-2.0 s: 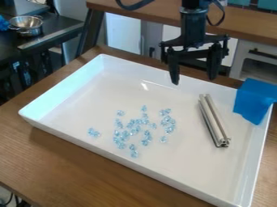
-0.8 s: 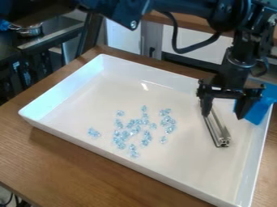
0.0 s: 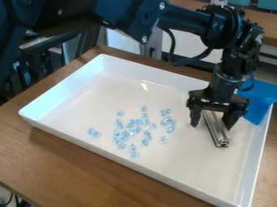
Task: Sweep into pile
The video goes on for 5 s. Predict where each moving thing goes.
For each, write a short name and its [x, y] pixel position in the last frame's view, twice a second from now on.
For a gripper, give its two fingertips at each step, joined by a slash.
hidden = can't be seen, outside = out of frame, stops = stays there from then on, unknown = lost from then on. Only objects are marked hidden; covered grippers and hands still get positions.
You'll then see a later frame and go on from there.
silver aluminum bar: [214, 120] [205, 123] [196, 126] [181, 128] [147, 129] [113, 128] [99, 122] [85, 115] [123, 123] [161, 135] [155, 145]
light blue crystal beads: [137, 130] [136, 130] [134, 131] [131, 132] [123, 134] [98, 136] [80, 134] [63, 132] [59, 132] stops
white rectangular tray: [157, 126] [156, 127] [154, 127] [154, 127] [153, 127] [153, 128] [155, 131] [157, 134] stops
black robot gripper: [194, 127]/[228, 130] [190, 131]/[217, 133] [185, 135]/[206, 137] [172, 138]/[190, 139] [138, 139]/[156, 140] [104, 137]/[121, 139] [89, 130]/[108, 133] [75, 124]/[94, 127] [112, 132]/[132, 135] [150, 144]/[170, 146] [143, 155]/[163, 159]

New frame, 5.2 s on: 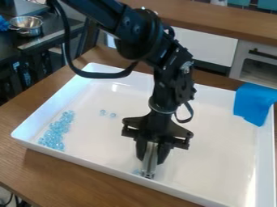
silver aluminum bar: [152, 150] [149, 151] [126, 143] [100, 137] [100, 123] [106, 107] [119, 97] [134, 96] [113, 92] [103, 108] [93, 118]
light blue crystal beads: [59, 132] [59, 132] [59, 132] [58, 132] [58, 134] [57, 137] stops
black robot gripper: [141, 160]/[160, 164] [137, 161]/[156, 166] [115, 153]/[133, 159] [88, 145]/[105, 152] [88, 131]/[105, 137] [94, 115]/[113, 120] [109, 106]/[127, 108] [127, 106]/[144, 102] [114, 103]/[125, 94] [104, 119]/[116, 110] [94, 129]/[108, 121]

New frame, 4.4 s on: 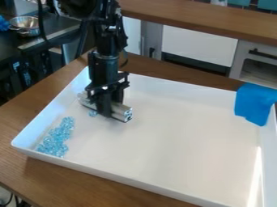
silver aluminum bar: [105, 106] [95, 116] [89, 122] [86, 124] [83, 127] [94, 112] [95, 106] [95, 101] [97, 96] [109, 94] [127, 93]
light blue crystal beads: [57, 138] [57, 139] [56, 139] [54, 140] [52, 142] [52, 142] [52, 142] [52, 142] [52, 139] [51, 135] [51, 134]
black robot gripper: [106, 117]/[118, 108] [96, 127]/[110, 119] [88, 135]/[103, 127] [83, 137]/[98, 130] [77, 140]/[93, 133] [91, 124]/[106, 116] [95, 117]/[109, 109] [97, 112]/[110, 103] [100, 107]/[112, 98] [109, 104]/[122, 96] [124, 103]/[139, 96]

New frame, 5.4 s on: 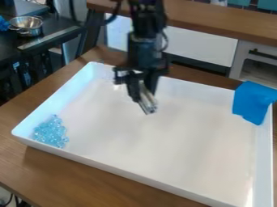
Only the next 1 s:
silver aluminum bar: [142, 92] [174, 108] [206, 124]
black robot gripper: [136, 102]/[152, 96] [168, 117]/[185, 112] [200, 132]/[217, 127]

